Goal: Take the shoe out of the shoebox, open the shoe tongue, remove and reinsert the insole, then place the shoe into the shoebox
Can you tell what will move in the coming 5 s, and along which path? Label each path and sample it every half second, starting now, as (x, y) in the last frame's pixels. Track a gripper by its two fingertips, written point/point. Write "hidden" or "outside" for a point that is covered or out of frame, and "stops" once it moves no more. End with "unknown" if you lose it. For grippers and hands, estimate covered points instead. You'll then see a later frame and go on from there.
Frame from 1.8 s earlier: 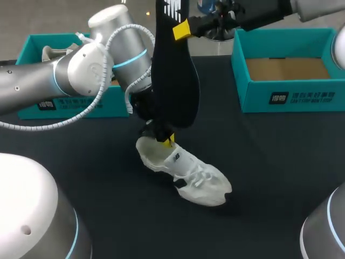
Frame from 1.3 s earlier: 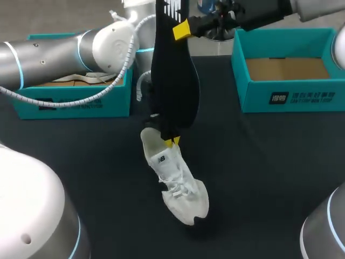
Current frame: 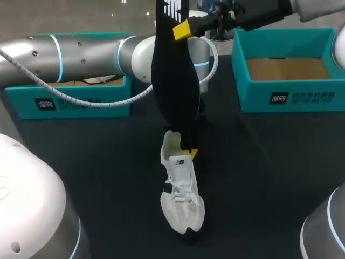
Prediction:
black and blue insole: (175, 63) (175, 63) (175, 63) (175, 63) (175, 63) (175, 63) (175, 63) (175, 63) (175, 63) (182, 64) (205, 75)
left gripper: (188, 159)/(192, 159) (187, 147)/(211, 138) (160, 134)/(184, 114) (158, 118)/(176, 118) (155, 102)/(167, 121) (154, 89)/(162, 123) (161, 86)/(166, 119) (167, 83)/(171, 114) (172, 77)/(174, 106) (172, 69)/(173, 96) (172, 68)/(173, 95)
right gripper: (174, 34)/(176, 37) (174, 34)/(176, 37) (174, 34)/(176, 37) (174, 34)/(176, 37) (174, 34)/(176, 37) (174, 34)/(176, 37) (174, 34)/(176, 37) (174, 34)/(176, 37) (174, 34)/(176, 37) (182, 38)/(184, 41) (205, 53)/(208, 57)

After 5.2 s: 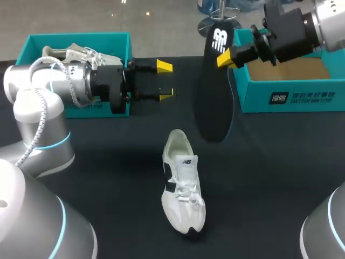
black and blue insole: (216, 84) (215, 86) (198, 77) (185, 75) (176, 76) (175, 80) (175, 84) (178, 89) (181, 95) (181, 97) (182, 98)
left gripper: (172, 68)/(173, 95) (172, 68)/(173, 95) (172, 68)/(173, 95) (173, 68)/(173, 95) (173, 71)/(173, 94) (173, 77)/(173, 93) (173, 84)/(173, 91) (177, 90)/(176, 94) (180, 96)/(179, 99) (180, 99)/(179, 102) (181, 99)/(180, 102)
right gripper: (217, 63)/(220, 66) (217, 67)/(219, 71) (200, 58)/(203, 62) (185, 57)/(188, 60) (176, 54)/(183, 58) (176, 51)/(190, 57) (175, 48)/(198, 56) (178, 48)/(208, 52) (183, 44)/(217, 43) (181, 40)/(219, 35) (179, 38)/(217, 32)

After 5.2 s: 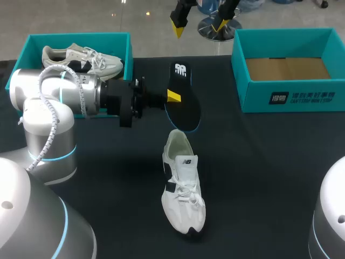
black and blue insole: (182, 98) (179, 105) (177, 99) (176, 96) (177, 93) (173, 92) (168, 92) (163, 91) (162, 84) (164, 80) (164, 72)
left gripper: (181, 99)/(180, 102) (177, 103)/(176, 107) (173, 97)/(173, 102) (172, 94)/(173, 98) (173, 90)/(174, 92) (170, 85)/(172, 86) (165, 83)/(166, 81) (160, 79)/(161, 76) (159, 72)/(160, 70) (160, 67)/(161, 65) (160, 60)/(161, 58)

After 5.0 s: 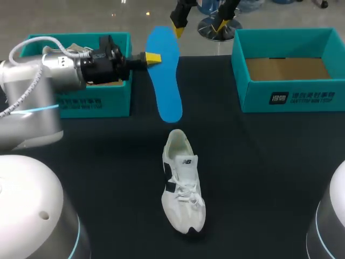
black and blue insole: (164, 72) (161, 49) (157, 54) (157, 63) (159, 61) (156, 73) (155, 79) (155, 84) (155, 89) (157, 84) (158, 82)
left gripper: (160, 60)/(161, 58) (158, 39)/(159, 37) (153, 51)/(154, 52) (154, 60)/(154, 63) (156, 59)/(157, 62) (154, 70)/(153, 75) (153, 76)/(152, 81) (153, 81)/(152, 86) (153, 87)/(151, 91) (155, 87)/(154, 90) (157, 86)/(156, 90)

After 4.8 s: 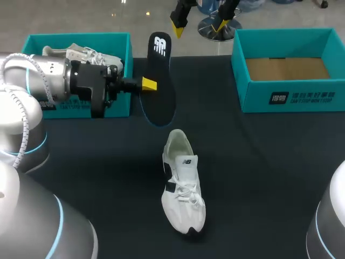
right gripper: (178, 38)/(216, 32) (175, 33)/(213, 29) (172, 29)/(211, 26) (172, 37)/(206, 47) (189, 48)/(211, 68) (194, 59)/(203, 79) (181, 67)/(189, 86) (169, 71)/(177, 89) (159, 76)/(167, 90) (159, 80)/(162, 85) (161, 83)/(164, 87)

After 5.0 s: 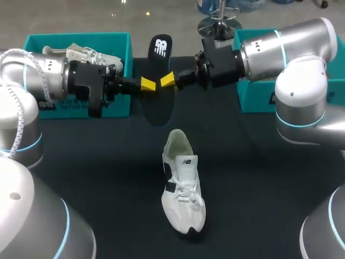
black and blue insole: (158, 83) (163, 88) (167, 92) (167, 92) (167, 92) (167, 92) (169, 91) (173, 89) (176, 88) (177, 97) (179, 109)
left gripper: (156, 87)/(155, 91) (147, 93)/(141, 112) (141, 97)/(131, 128) (141, 107)/(126, 138) (115, 114)/(99, 147) (115, 114)/(100, 144) (112, 115)/(99, 144) (108, 117)/(97, 144) (104, 119)/(95, 144) stops
right gripper: (161, 83)/(164, 87) (166, 88)/(169, 92) (170, 92)/(173, 96) (170, 92)/(173, 96) (170, 92)/(173, 96) (170, 92)/(173, 96) (172, 92)/(175, 96) (176, 91)/(178, 95) (179, 91)/(181, 94) (180, 101)/(183, 104) (181, 114)/(184, 117)

